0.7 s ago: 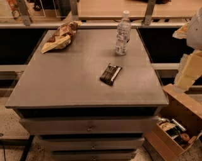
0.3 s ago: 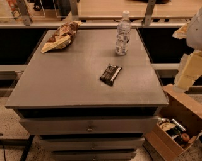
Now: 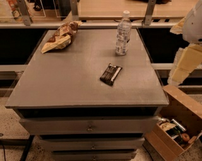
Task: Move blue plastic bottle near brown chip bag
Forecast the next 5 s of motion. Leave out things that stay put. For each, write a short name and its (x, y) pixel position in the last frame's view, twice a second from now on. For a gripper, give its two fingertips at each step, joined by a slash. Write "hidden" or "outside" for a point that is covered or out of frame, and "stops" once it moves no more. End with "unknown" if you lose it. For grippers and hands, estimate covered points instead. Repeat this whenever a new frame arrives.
clear plastic water bottle: (123, 34) (123, 34) (123, 34) (123, 34) (123, 34) (122, 34) (119, 34) (116, 34) (112, 33) (106, 30) (94, 27)
robot gripper with yellow fingers: (172, 83)/(171, 31) (159, 62)/(168, 17) (144, 44)/(155, 9) (132, 38)/(140, 19) (122, 37)/(129, 23) (116, 38)/(122, 25) (113, 39)/(117, 28) (111, 39)/(113, 30) (107, 37)/(110, 29) (101, 35)/(104, 27) (89, 32)/(91, 24)

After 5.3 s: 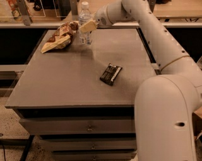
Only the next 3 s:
clear plastic water bottle: (86, 25) (81, 26) (79, 29) stops
robot gripper with yellow fingers: (80, 30)/(83, 22) (76, 31)/(79, 23) (74, 33)/(77, 25) (73, 33)/(76, 26) (72, 36)/(76, 24) (75, 38)/(79, 22) (84, 34)/(87, 19)

